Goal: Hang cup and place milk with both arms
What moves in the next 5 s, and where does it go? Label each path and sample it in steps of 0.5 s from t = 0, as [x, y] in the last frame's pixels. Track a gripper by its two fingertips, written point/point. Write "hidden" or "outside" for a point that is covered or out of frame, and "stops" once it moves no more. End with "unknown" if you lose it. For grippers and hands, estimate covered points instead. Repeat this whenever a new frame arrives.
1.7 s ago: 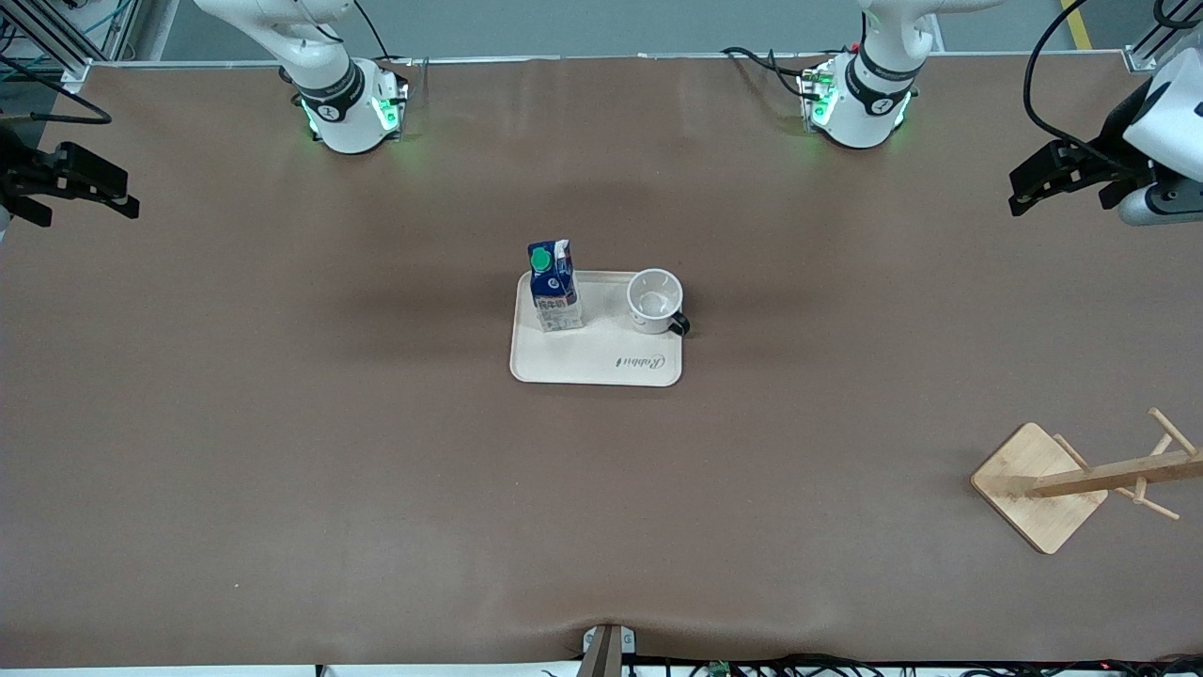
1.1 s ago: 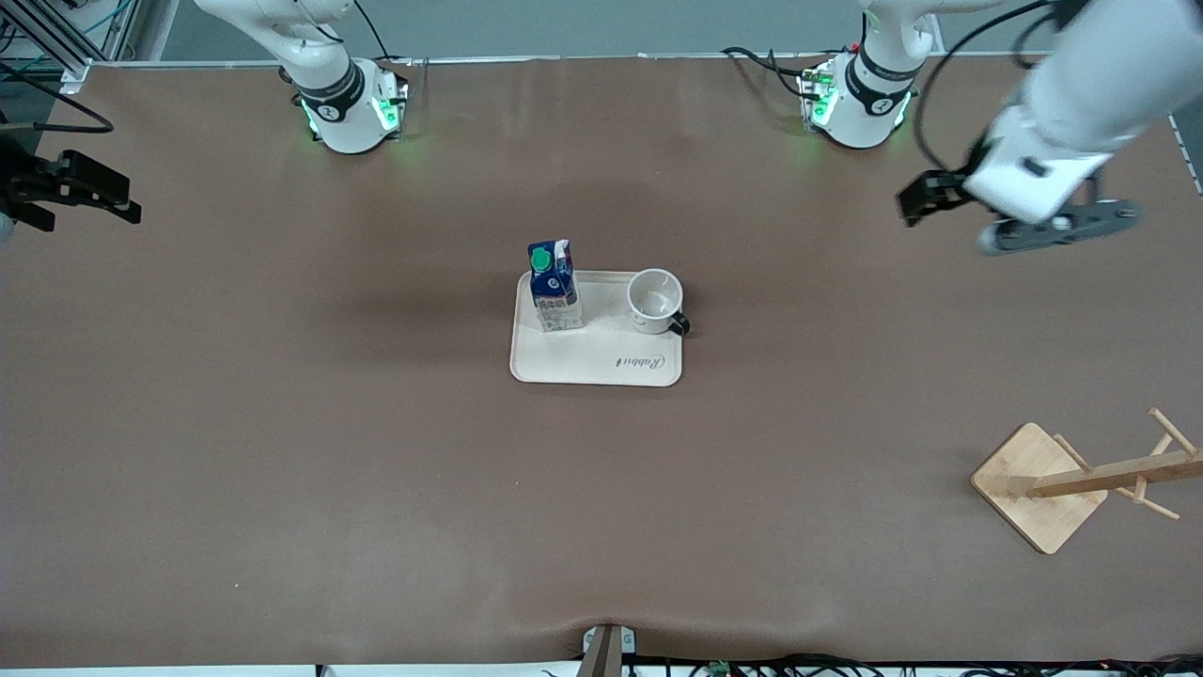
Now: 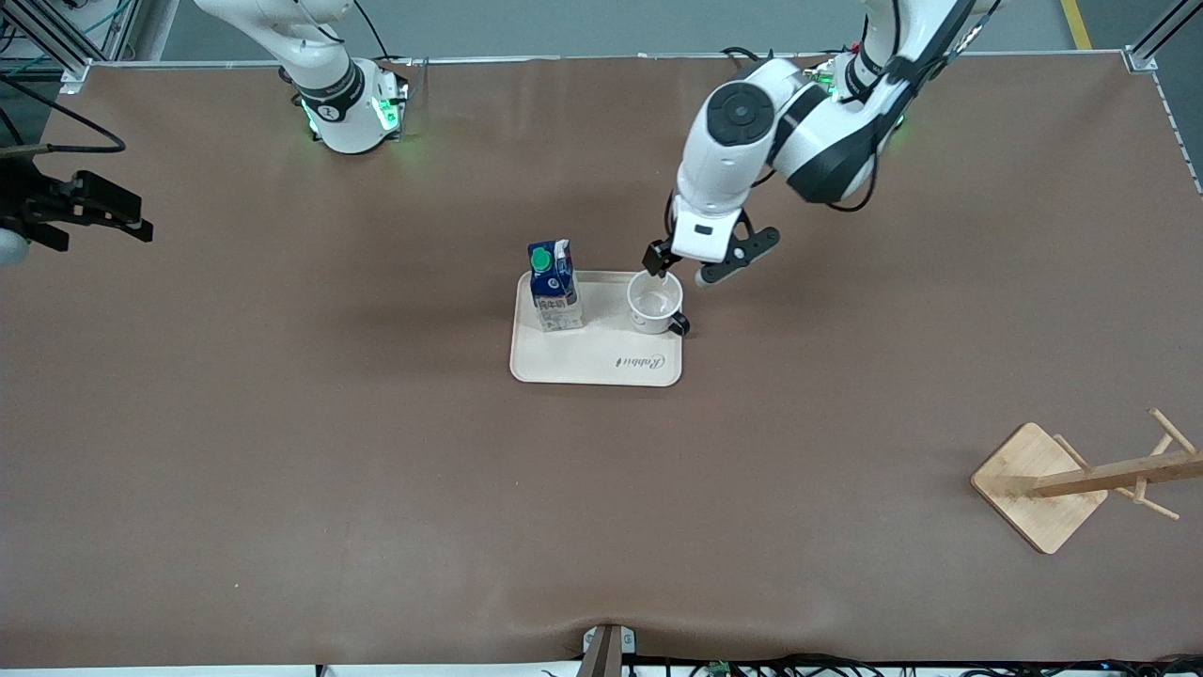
white smiley cup with black handle: [656, 301] [656, 313] [656, 326] [676, 335] [794, 324] [913, 313] [1016, 308] [1061, 324] [1105, 341] [1142, 357] [1158, 370]
robot's left gripper: [660, 270]/[705, 243] [648, 293]/[682, 267] [654, 299]/[660, 293] [684, 317]/[687, 315] [768, 320]/[772, 318] [929, 297]/[934, 296] [1074, 304]/[1080, 305] [1163, 326]/[1169, 327] [1174, 358]/[1180, 361] [1190, 371]/[1196, 374] outside
robot's right gripper: [71, 243]/[148, 234] [130, 275]/[197, 263] [154, 301]/[216, 291] [217, 311]/[268, 314] [343, 295]/[400, 286] [408, 293]/[464, 278] [472, 285]/[527, 269] [498, 275]/[553, 262] [515, 268]/[569, 254] stops

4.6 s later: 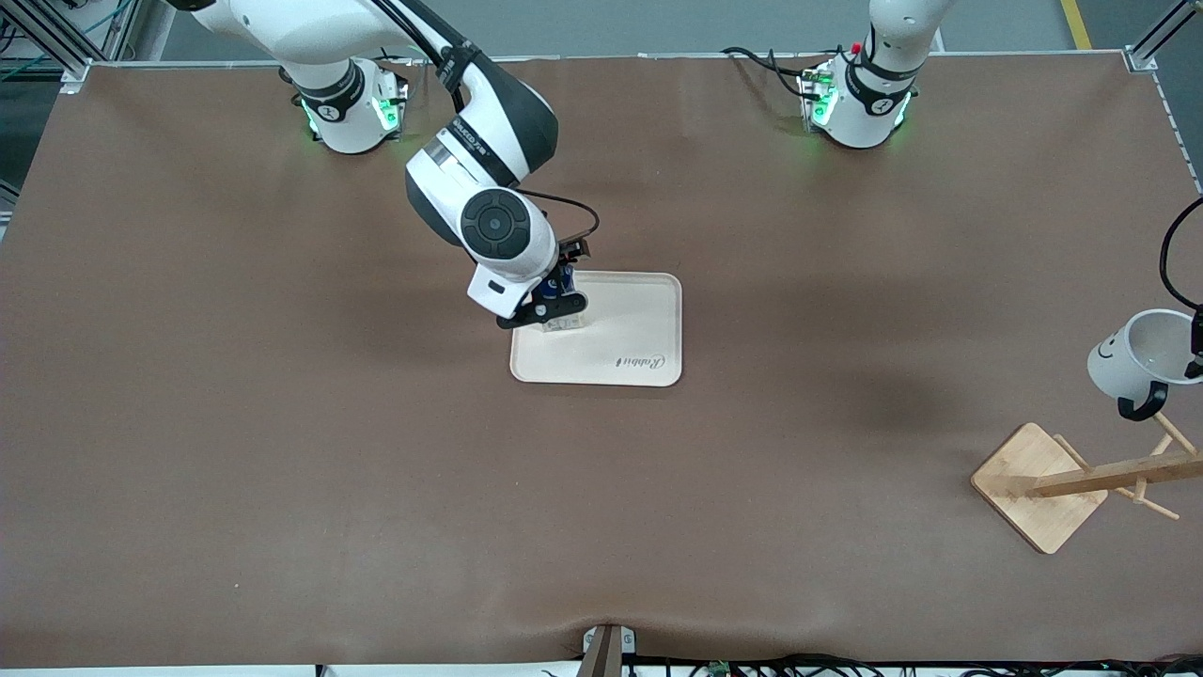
blue and white milk carton: [554, 286] [554, 286] [549, 290] [454, 312] [359, 333] [268, 354] [252, 354] [237, 355] stops
white smiley cup with black handle: [1145, 359] [1161, 373] [1122, 433] [1123, 434] [1125, 436] [1126, 438] [1129, 433] stops
robot's left gripper: [1193, 373]/[1199, 376] outside outside [1170, 370]/outside [1124, 357]/outside [1081, 335]/[1161, 331] [1052, 308]/[1133, 303] [1044, 282]/[1132, 277] [1019, 265]/[1107, 260] [1039, 232]/[1124, 228] [1030, 221]/[1114, 220]
robot's right gripper: [516, 272]/[568, 259] [526, 272]/[566, 264] [529, 269]/[559, 269] [439, 272]/[469, 278] [294, 308]/[327, 316] [226, 337]/[257, 339] [198, 334]/[227, 335] [186, 339]/[214, 339] [183, 334]/[217, 334] [171, 330]/[225, 329] [156, 313]/[215, 309]

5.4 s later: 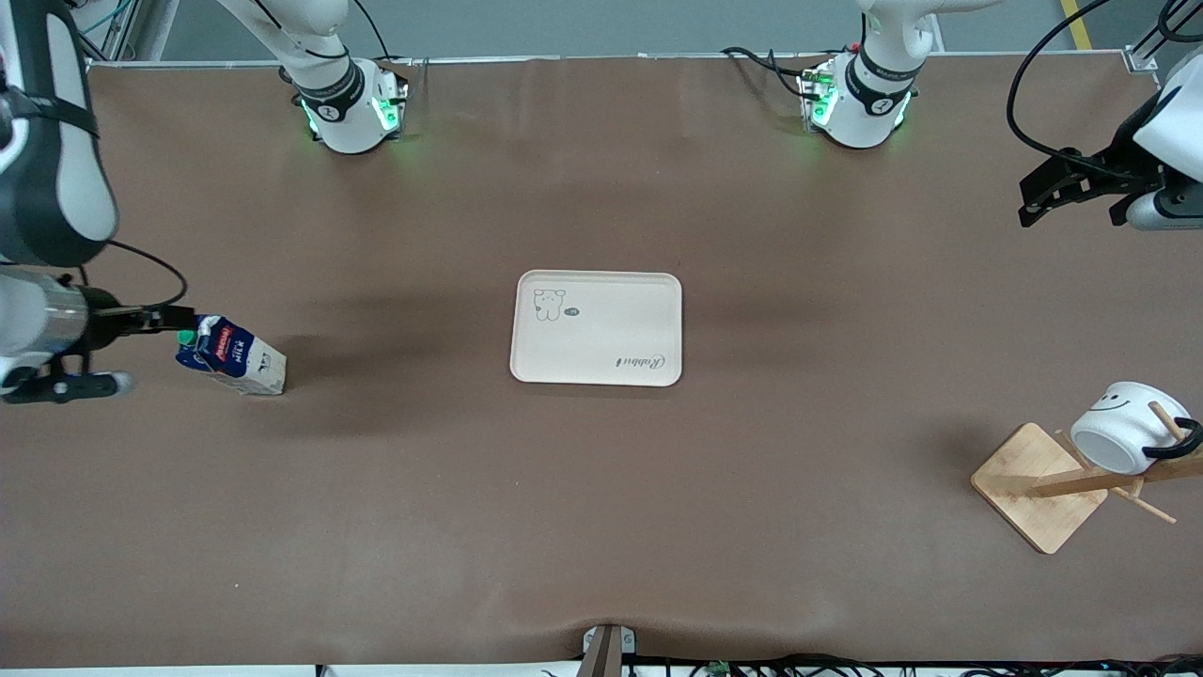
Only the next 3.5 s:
robot's left gripper: [1025, 219]/[1108, 219] [1016, 213]/[1098, 213] [1016, 212]/[1099, 212] [1017, 210]/[1099, 210] [1020, 208]/[1103, 208] [1029, 204]/[1112, 202] [1033, 204]/[1116, 202] [1039, 202]/[1123, 200]
robot's right gripper: [125, 328]/[189, 323] [18, 369]/[105, 361] [27, 301]/[106, 296] [73, 261]/[153, 258] [70, 213]/[156, 207] [2, 235]/[88, 223] [16, 239]/[101, 223] [13, 239]/[98, 223]

